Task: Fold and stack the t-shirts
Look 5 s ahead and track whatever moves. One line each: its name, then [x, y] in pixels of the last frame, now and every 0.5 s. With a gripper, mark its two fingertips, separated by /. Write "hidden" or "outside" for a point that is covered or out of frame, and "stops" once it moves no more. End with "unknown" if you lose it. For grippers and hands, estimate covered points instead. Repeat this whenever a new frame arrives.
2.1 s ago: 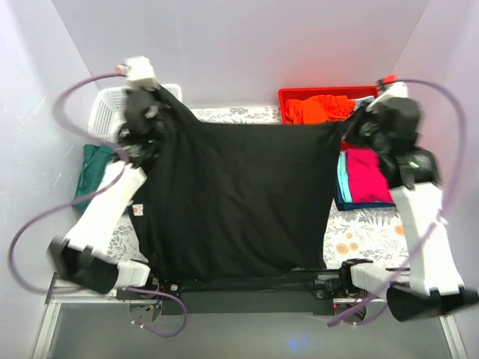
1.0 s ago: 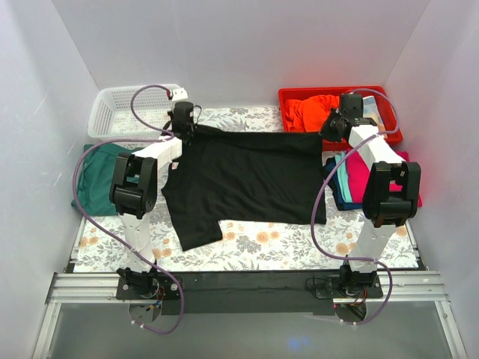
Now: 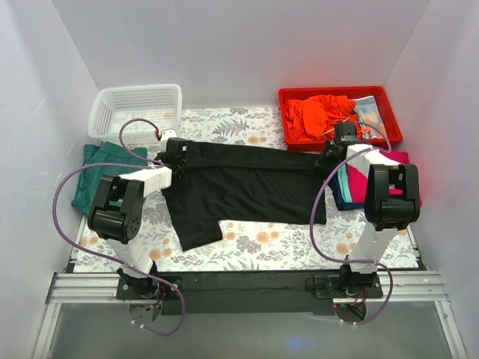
black t-shirt: [239, 188] [239, 190] [239, 191] [240, 191] [240, 193] [237, 203] [239, 206] [241, 208] [241, 208] [242, 212] [242, 213]
robot's left gripper: [173, 167]/[175, 166] [173, 172]/[175, 171] [162, 175]/[176, 170] [174, 201]/[188, 195] [171, 215]/[183, 208] [157, 225]/[168, 217] [161, 185]/[173, 178] [176, 181]/[185, 175] [178, 185]/[186, 180] [175, 203]/[183, 198] [171, 198]/[180, 192]
robot's right gripper: [315, 169]/[315, 169] [317, 180]/[317, 180] [322, 182]/[330, 186] [300, 206]/[307, 208] [298, 211]/[305, 213] [305, 220]/[309, 221] [308, 198]/[313, 199] [300, 194]/[305, 195] [296, 195]/[301, 196] [291, 197]/[296, 198] [252, 183]/[256, 182]

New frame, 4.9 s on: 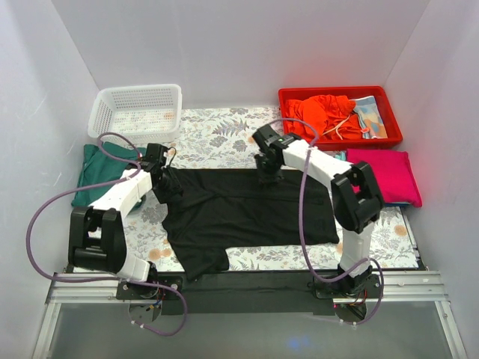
robot's left gripper: [173, 200]/[181, 195] [172, 184]/[180, 179] [174, 194]/[182, 188] [172, 194]/[179, 188] [172, 193]/[179, 188] [172, 193]/[179, 188] [172, 193]/[179, 188] [171, 193]/[178, 187] [168, 194]/[176, 189] [170, 198]/[177, 191] [177, 187]/[184, 182]
robot's right gripper: [261, 187]/[266, 187] [212, 180]/[216, 179] [196, 191]/[199, 189] [198, 190]/[202, 188] [201, 190]/[204, 188] [208, 194]/[208, 194] [211, 207]/[211, 207] [219, 219]/[224, 215] [225, 201]/[231, 197] [221, 197]/[226, 194] [229, 199]/[235, 197]

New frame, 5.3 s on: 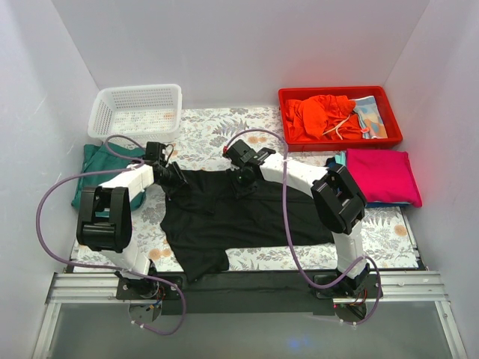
black t-shirt: [242, 214] [242, 214] [242, 214] [242, 214] [242, 214] [242, 214] [239, 207] [232, 191] stops
robot's left gripper: [186, 194]/[192, 189] [177, 210]/[184, 205] [177, 192]/[184, 186] [181, 212]/[188, 207] [179, 206]/[186, 201] [185, 198]/[192, 193] [183, 192]/[190, 187] [175, 172]/[181, 167] [168, 172]/[179, 166] [175, 224]/[186, 215] [178, 255]/[190, 249]
robot's right gripper: [235, 200]/[241, 197] [242, 204]/[247, 202] [244, 202]/[249, 200] [249, 206]/[254, 204] [254, 203]/[259, 202] [293, 189]/[302, 189] [295, 179]/[303, 180] [286, 162]/[294, 163] [285, 156]/[293, 156] [285, 193]/[294, 193] [290, 206]/[299, 205]

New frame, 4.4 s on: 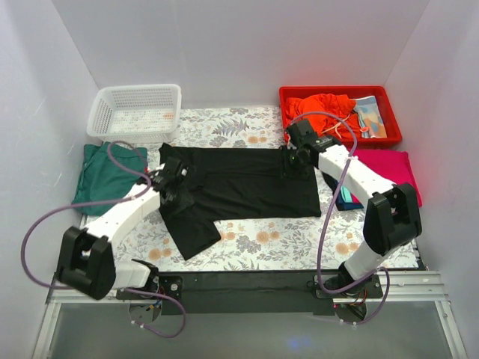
robot's left gripper: [178, 215]/[190, 207] [179, 245]/[190, 238] [174, 265]/[186, 260] [180, 257]/[192, 251] [182, 259]/[187, 257] [179, 254]/[181, 254] [174, 251]/[176, 250] [173, 250]/[175, 250] [175, 246]/[176, 245] stops
robot's right gripper: [281, 178]/[290, 178] [289, 203]/[298, 202] [292, 209]/[301, 208] [292, 209]/[301, 208] [294, 210]/[303, 209] [305, 223]/[316, 223] [315, 213]/[326, 215] [312, 219]/[320, 221] [317, 226]/[320, 226] [314, 214]/[320, 216] [317, 225]/[320, 225]

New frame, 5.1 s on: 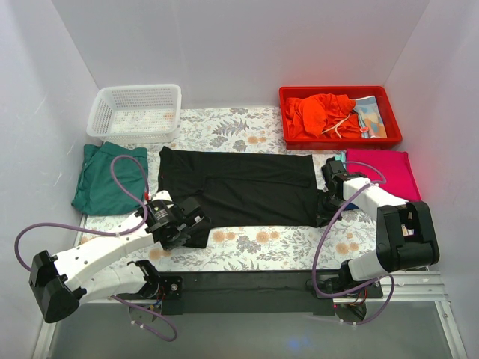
black t-shirt: [231, 192] [233, 191] [233, 182] [232, 178] [231, 176] [231, 175] [231, 174] [231, 174] [231, 175] [228, 184] [224, 190]
robot's left gripper: [176, 243]/[177, 242] [179, 227]/[180, 226] [165, 198]/[166, 197] [160, 177]/[161, 176] [166, 165]/[167, 164] [169, 159]/[170, 158] [168, 154]/[171, 151] [165, 163]/[177, 152] [167, 192]/[179, 180] [161, 197]/[172, 185] [151, 201]/[162, 187]
robot's right gripper: [318, 225]/[320, 225] [319, 222]/[319, 222] [317, 200]/[317, 200] [313, 193]/[313, 193] [310, 181]/[310, 181] [305, 167]/[310, 168] [302, 171]/[311, 174] [300, 181]/[309, 183] [295, 187]/[301, 188] [302, 202]/[308, 203] [313, 217]/[319, 218]

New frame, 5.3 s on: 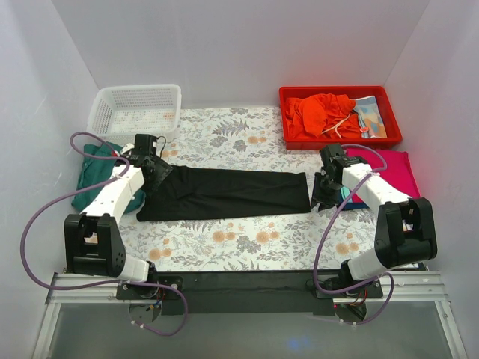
black t-shirt: [222, 193] [223, 193] [224, 191] [229, 185] [235, 184] [236, 185] [234, 185] [233, 185] [233, 185] [232, 186] [228, 189]
robot's left gripper: [156, 189]/[168, 175] [168, 196]/[180, 183] [177, 197]/[189, 184] [193, 172]/[206, 161] [198, 168]/[211, 158] [171, 201]/[185, 189] [161, 200]/[174, 186] [167, 186]/[179, 173] [169, 174]/[181, 161] [167, 192]/[179, 180] [157, 207]/[169, 193]

